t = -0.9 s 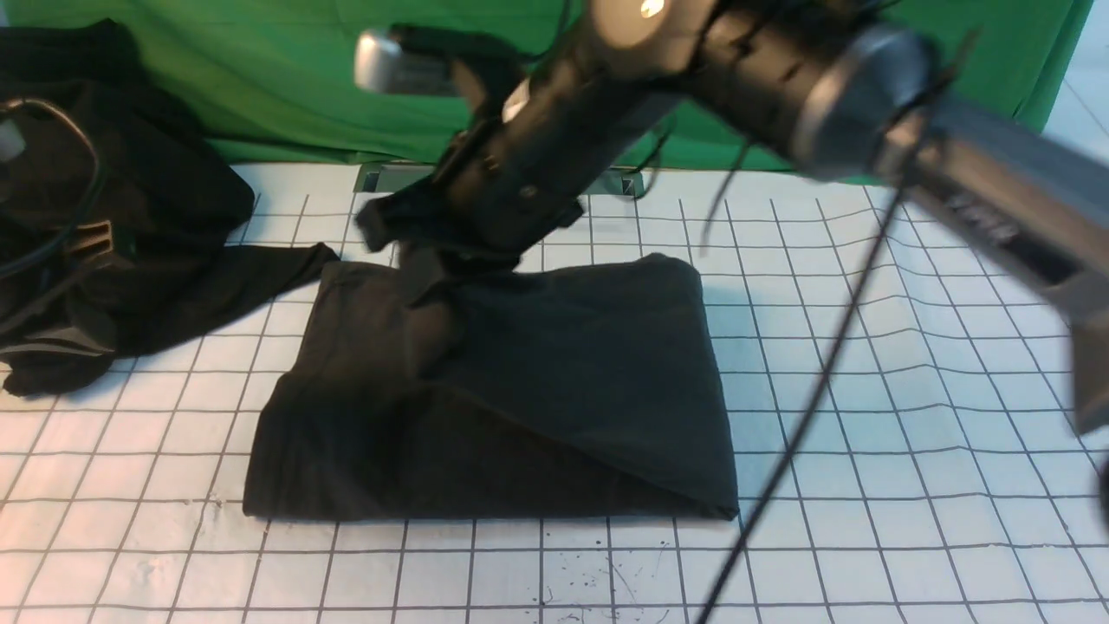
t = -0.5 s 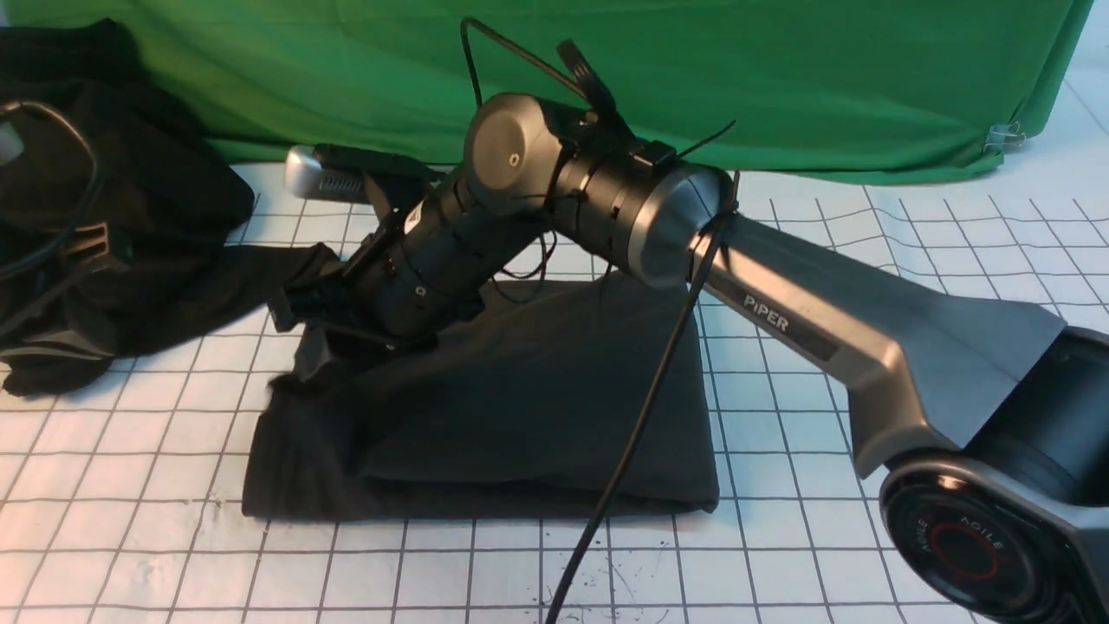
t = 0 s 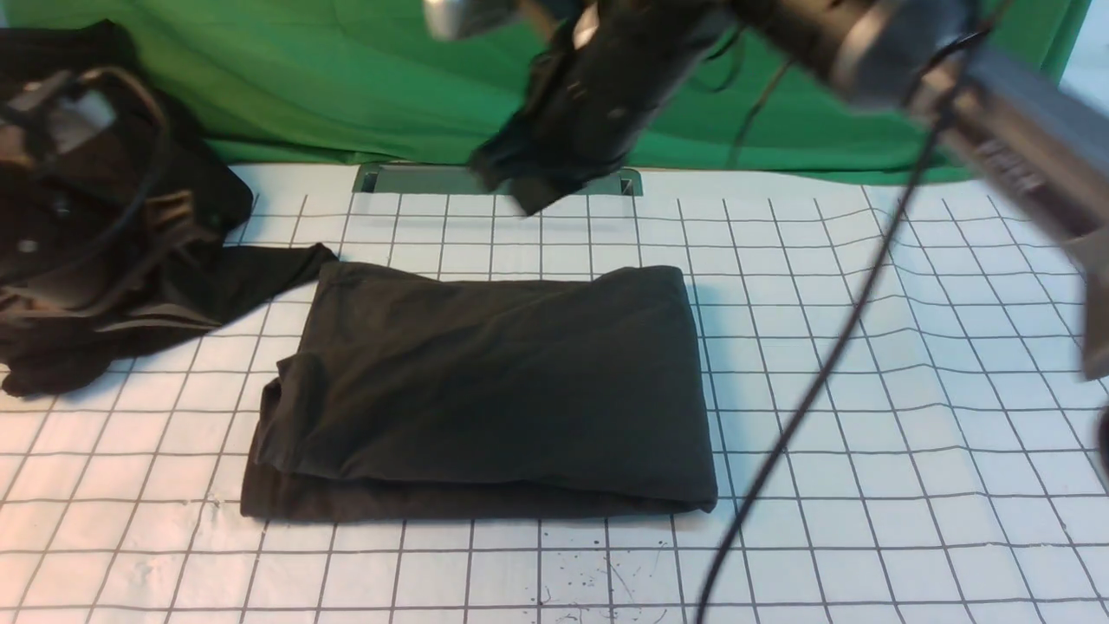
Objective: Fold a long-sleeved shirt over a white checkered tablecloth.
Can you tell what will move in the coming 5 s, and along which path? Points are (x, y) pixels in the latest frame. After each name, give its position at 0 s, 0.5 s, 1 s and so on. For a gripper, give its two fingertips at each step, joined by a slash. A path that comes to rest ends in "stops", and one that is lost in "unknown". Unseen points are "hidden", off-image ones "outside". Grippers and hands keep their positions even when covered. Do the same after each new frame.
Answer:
robot's left gripper: (219, 308)/(219, 307) (364, 386)/(365, 386) (308, 454)/(309, 454) (182, 277)/(183, 277) outside outside outside outside outside (0, 567)/(2, 567) (1, 568)/(3, 568)
robot's right gripper: (517, 201)/(529, 197) (657, 392)/(657, 392) (684, 507)/(684, 507) (858, 173)/(859, 172) outside outside outside outside stops

